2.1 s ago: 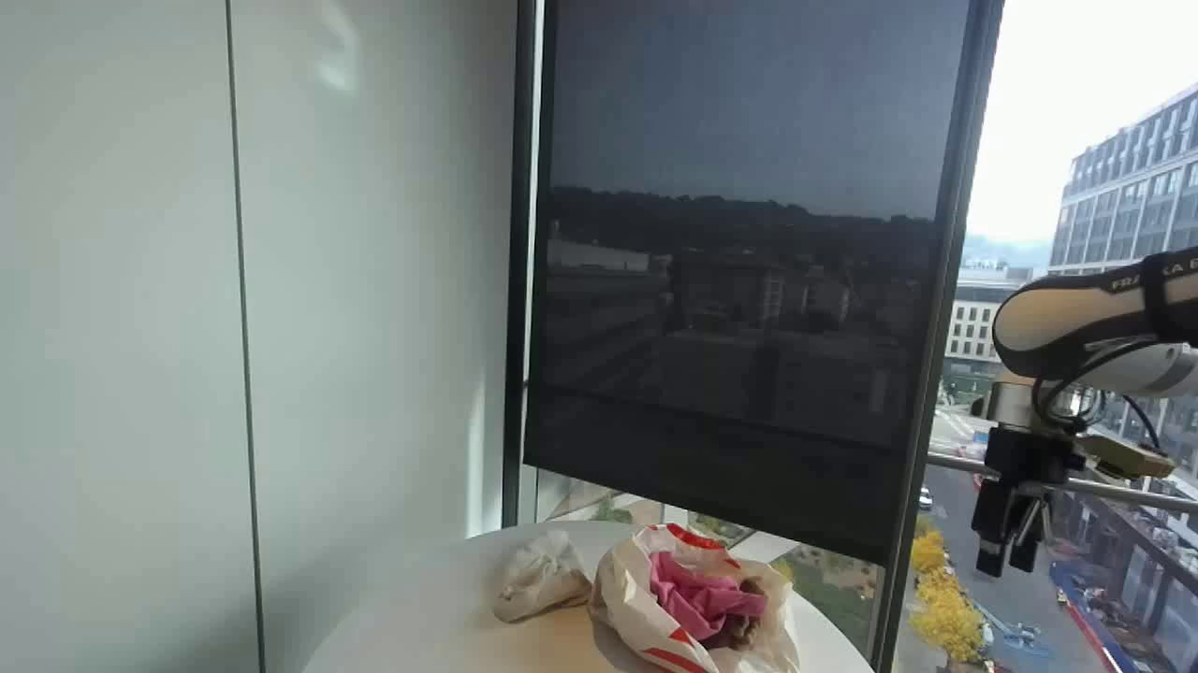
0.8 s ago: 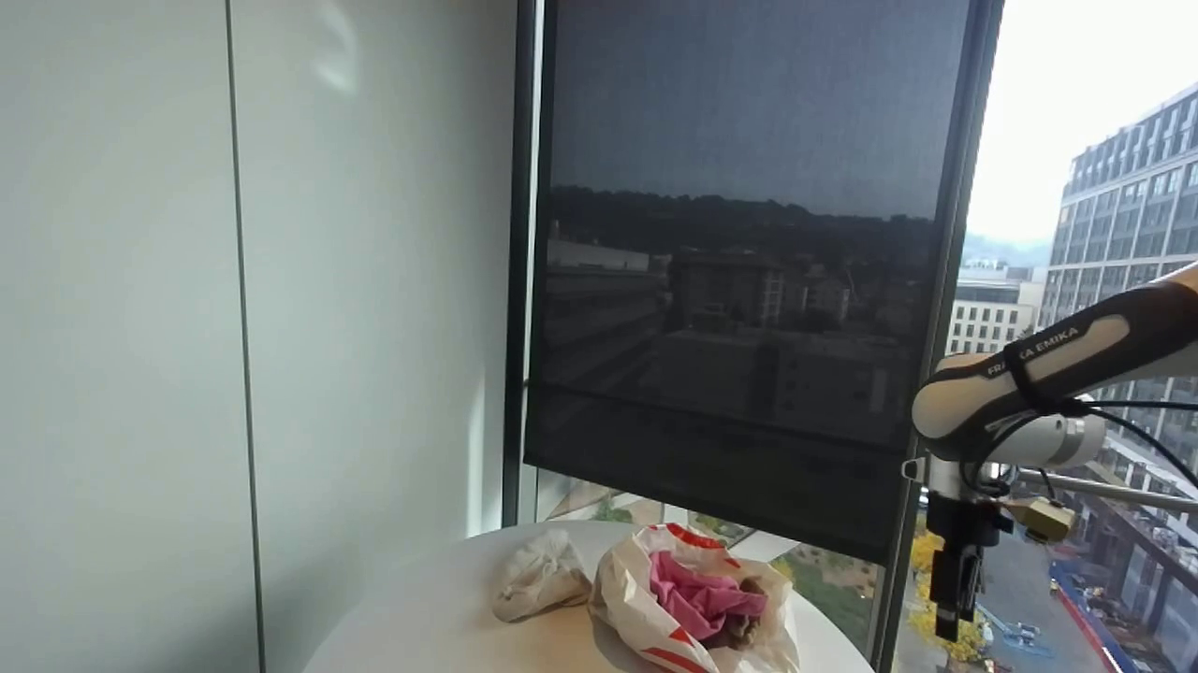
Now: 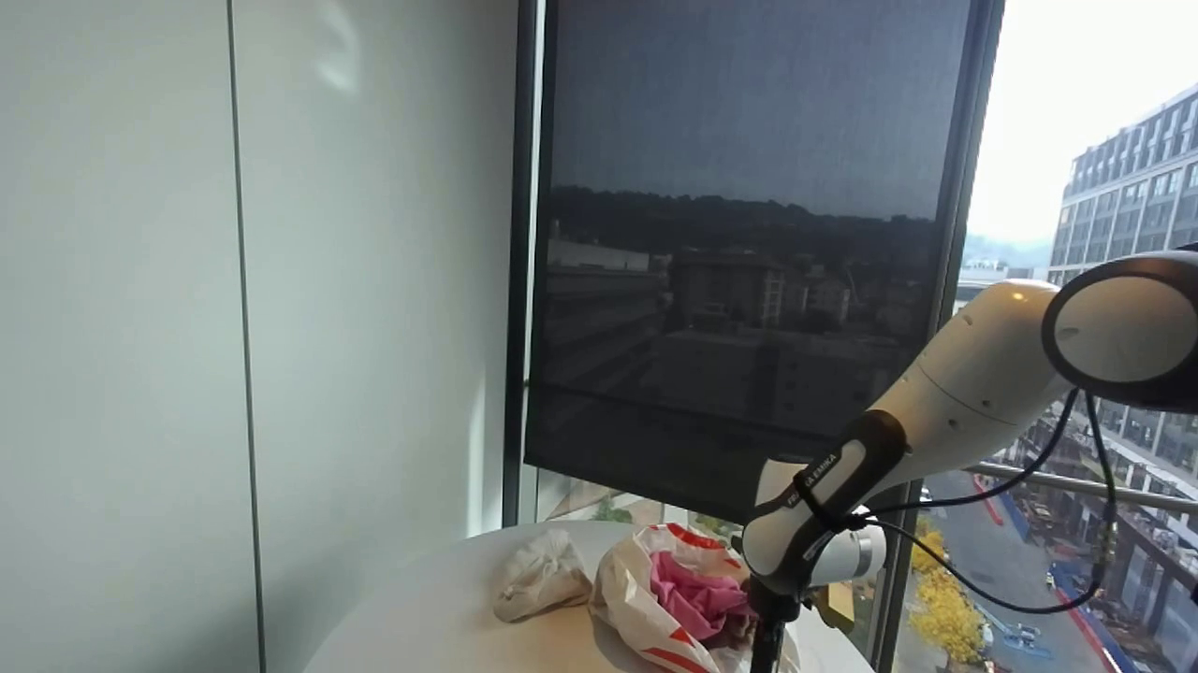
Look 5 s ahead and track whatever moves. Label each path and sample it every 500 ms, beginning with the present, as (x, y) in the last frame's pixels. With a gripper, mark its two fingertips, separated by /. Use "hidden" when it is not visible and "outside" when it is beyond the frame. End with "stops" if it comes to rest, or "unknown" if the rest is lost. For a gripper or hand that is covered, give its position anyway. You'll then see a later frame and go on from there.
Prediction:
pink cloth: (702, 596) (702, 596) (702, 596) (700, 601) (700, 594) (714, 587) (691, 617) (764, 658) hidden hidden hidden
gripper: (767, 657)/outside (718, 586)/(714, 627) (722, 588)/(720, 631) (714, 616)/(713, 643) (721, 599)/(721, 604) (739, 583)/(738, 588) (727, 601)/(729, 605) outside outside outside (745, 659)/outside

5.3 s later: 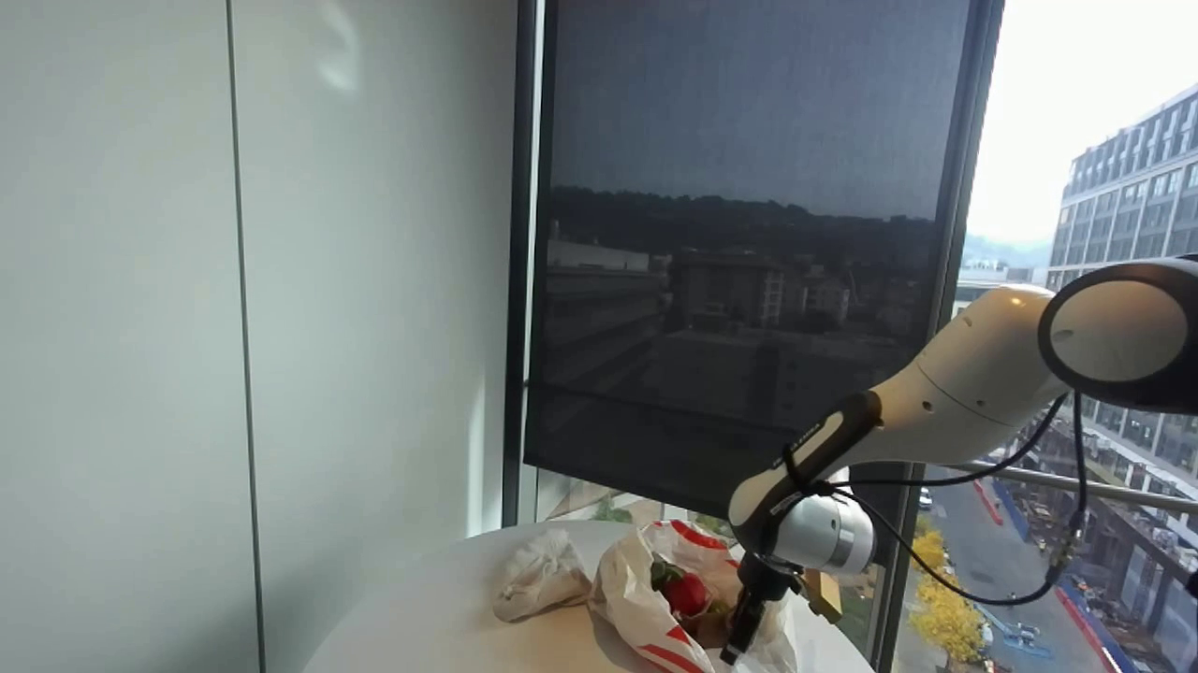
brown plush toy: (726, 624) (726, 626) (726, 630) (727, 629) (730, 627) (741, 626) (753, 625) stops
gripper: (735, 626)/(728, 659) (726, 613)/(720, 655) (730, 607)/(726, 652) (725, 616)/(723, 639) (733, 620)/(732, 627) (732, 590)/(731, 597) (742, 519)/(741, 527) (771, 550)/(769, 568) (786, 600)/(789, 645) (769, 608)/(786, 658) (742, 577)/(761, 624)

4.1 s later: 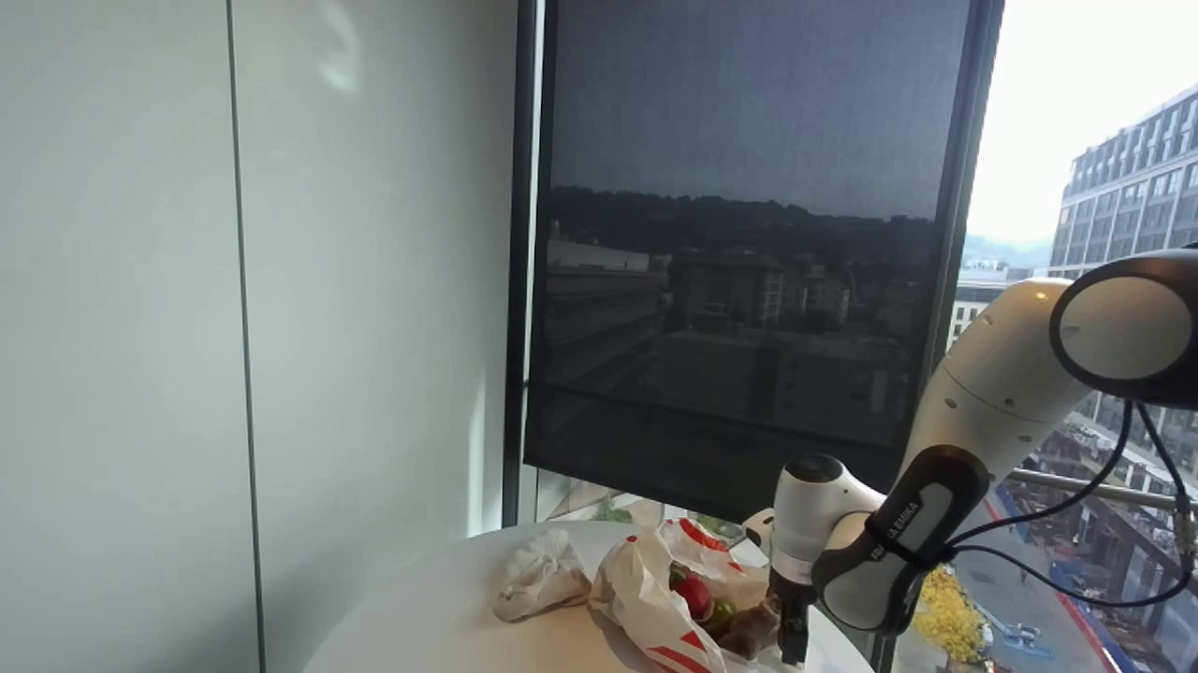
brown plush toy: (756, 628) (753, 629) (751, 630) (748, 630) (745, 619) (743, 603) (760, 629) (777, 607) (796, 669) hidden hidden
gripper: (782, 609)/(788, 658) (763, 601)/(783, 651) (739, 577)/(756, 621) (749, 612)/(758, 634) (749, 607)/(752, 614) (761, 582)/(763, 589) (779, 603)/(782, 610) (787, 568)/(791, 575) outside outside (735, 645)/outside

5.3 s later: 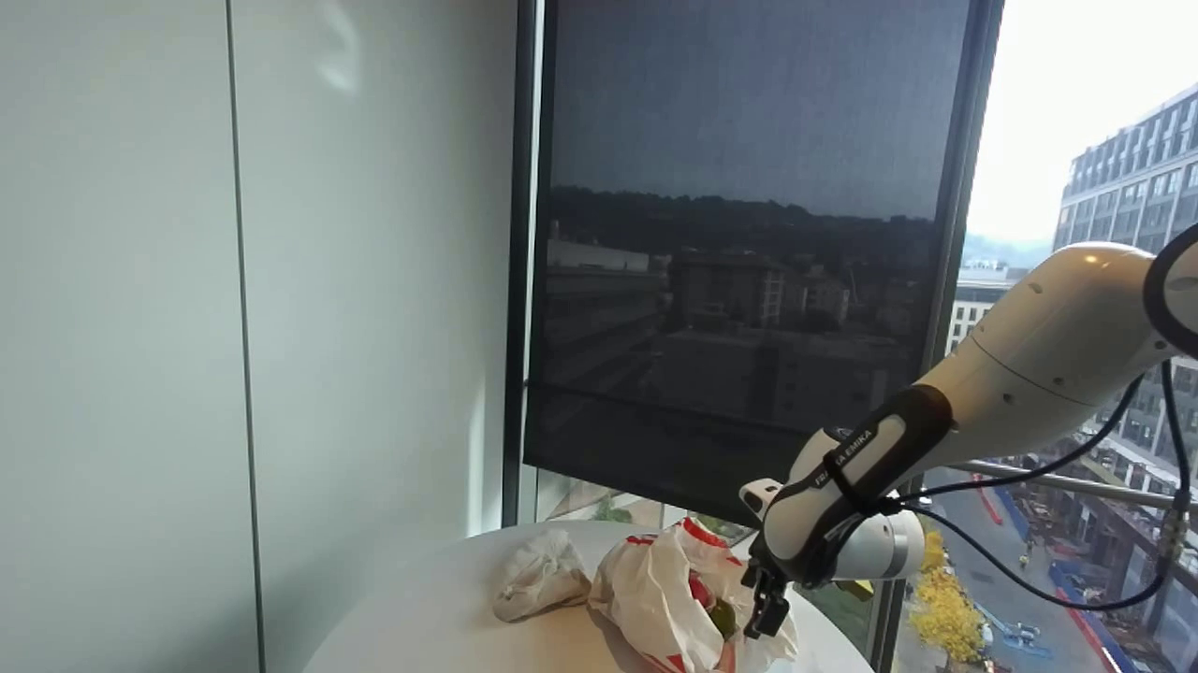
gripper: (746, 586)/(750, 633) (722, 572)/(718, 616) (711, 553)/(710, 596) (696, 570)/(695, 614) (689, 592)/(690, 624) (696, 602)/(697, 611) (723, 611)/(724, 619) (712, 629)/(713, 636) (706, 630)/(707, 638) (714, 608)/(724, 644) (733, 607)/(749, 657)

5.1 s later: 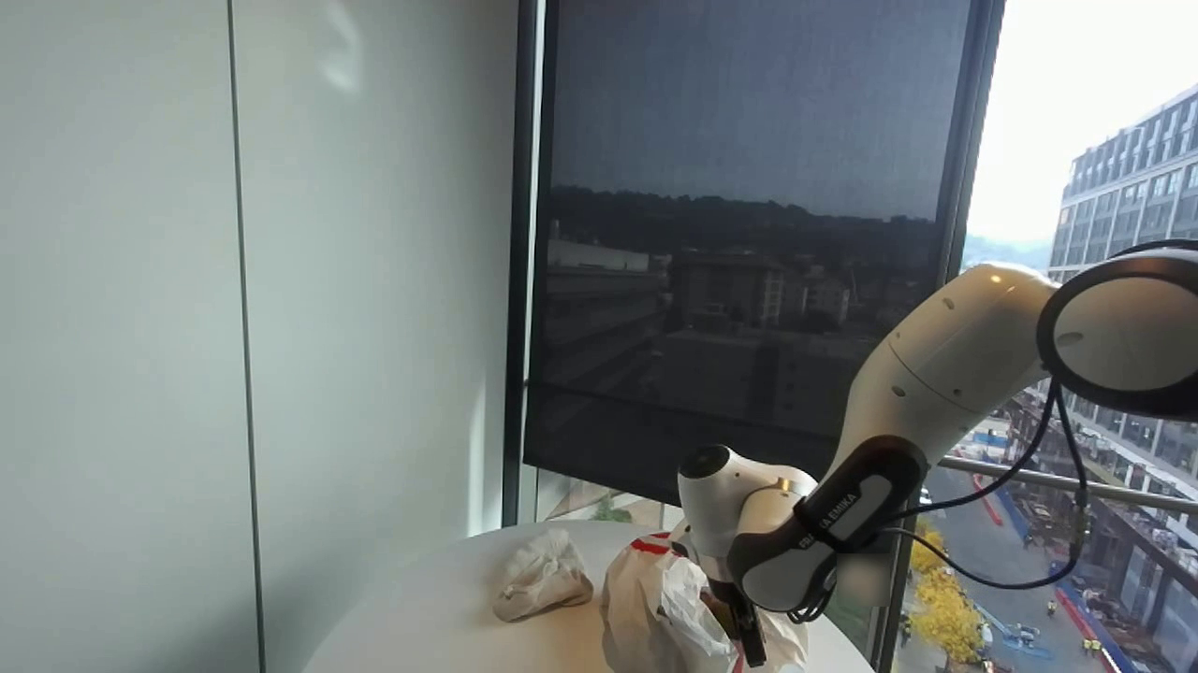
green round fruit: (730, 617) (728, 617) (722, 614) (707, 607) (708, 606) (708, 606) (708, 606) (707, 606) (707, 606) (711, 606) hidden
gripper: (738, 609)/(754, 658) (745, 615)/(760, 664) (732, 617)/(744, 665) (714, 624)/(721, 668) (714, 624)/(723, 667) (706, 638)/outside (702, 648)/outside (710, 664)/outside outside outside (736, 665)/(739, 671)

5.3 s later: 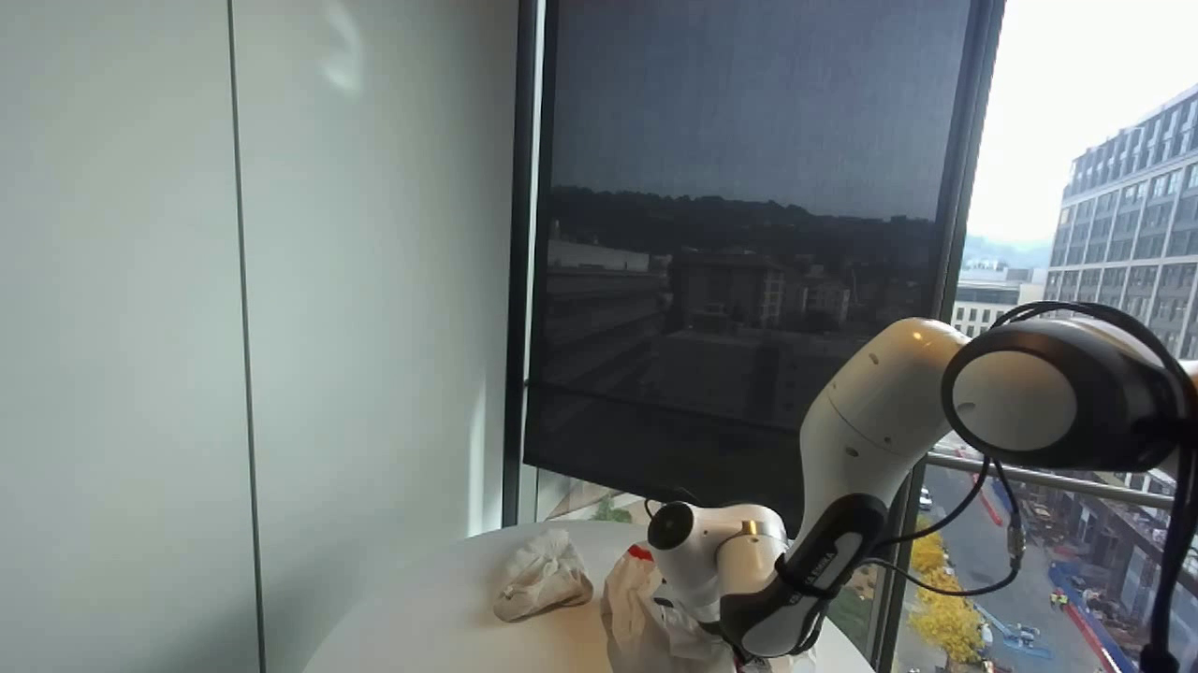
red plush radish with green leaves: hidden hidden (730, 613) (721, 627) (690, 646) (672, 658) (658, 665) hidden hidden hidden hidden
gripper: (738, 644)/(741, 649) (754, 569)/(758, 573) (761, 568)/(765, 572) (741, 609)/(744, 614) (721, 646)/(725, 651) outside outside outside outside (701, 612)/(690, 631) (764, 590)/(747, 596)

